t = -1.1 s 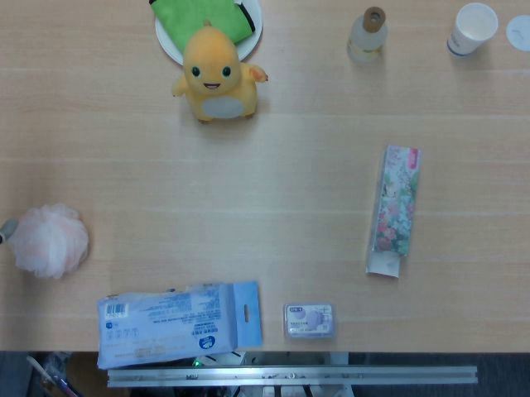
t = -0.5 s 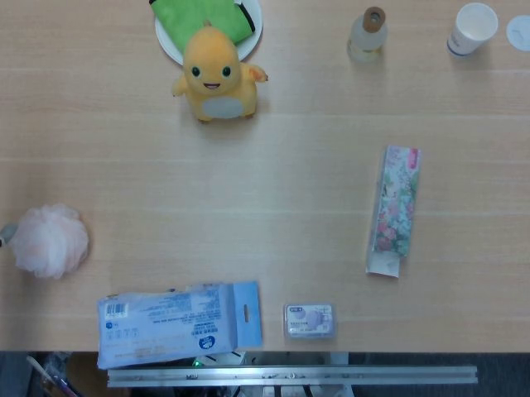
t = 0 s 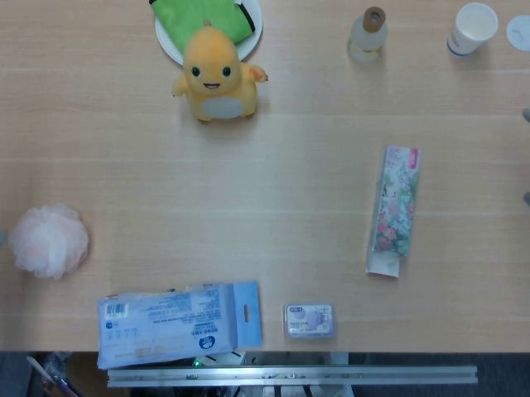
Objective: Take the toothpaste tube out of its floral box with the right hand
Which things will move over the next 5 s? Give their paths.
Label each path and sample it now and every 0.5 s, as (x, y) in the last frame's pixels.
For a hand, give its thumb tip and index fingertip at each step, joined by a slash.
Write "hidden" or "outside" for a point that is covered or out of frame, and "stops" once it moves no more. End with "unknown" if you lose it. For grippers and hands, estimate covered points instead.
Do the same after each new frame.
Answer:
floral toothpaste box: (395, 205) (395, 205) (395, 205) (394, 205) (387, 203) (385, 203) (382, 201) (382, 202) (387, 203) (393, 197) (417, 193)
right robot hand: (525, 197)/(524, 112) (495, 198)/(479, 122) (455, 205)/(422, 145) (426, 205)/(384, 167) (406, 211)/(365, 185) (404, 213)/(365, 186) (399, 211)/(361, 188) (395, 214)/(357, 193) (399, 213)/(366, 193) (406, 207)/(377, 185) (437, 205)/(408, 175)

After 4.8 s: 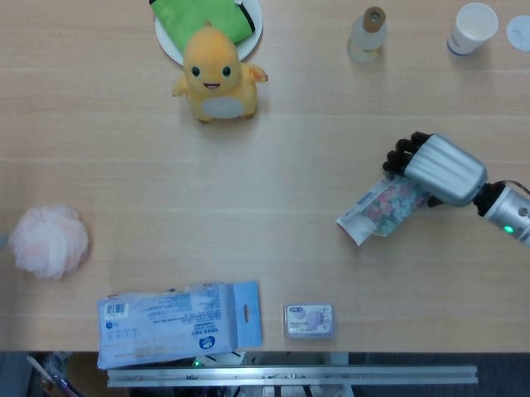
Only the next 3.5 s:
floral toothpaste box: (402, 189) (440, 198) (476, 194) (508, 185) (524, 168) (512, 151) (492, 146) (487, 146)
floral toothpaste tube: hidden hidden hidden hidden (439, 194) (406, 194) (400, 194) (400, 194)
left robot hand: (5, 238)/(0, 151) (28, 225)/(9, 138) (34, 224)/(13, 137) (33, 225)/(10, 139) (31, 228)/(7, 141) (31, 229)/(6, 143) (30, 226)/(4, 140) (38, 215)/(7, 129)
right robot hand: (418, 202)/(388, 175) (464, 210)/(437, 175) (504, 209)/(478, 169) (526, 194)/(513, 155) (528, 175)/(527, 136) (528, 164)/(523, 121) (517, 162)/(483, 85) (516, 172)/(500, 84)

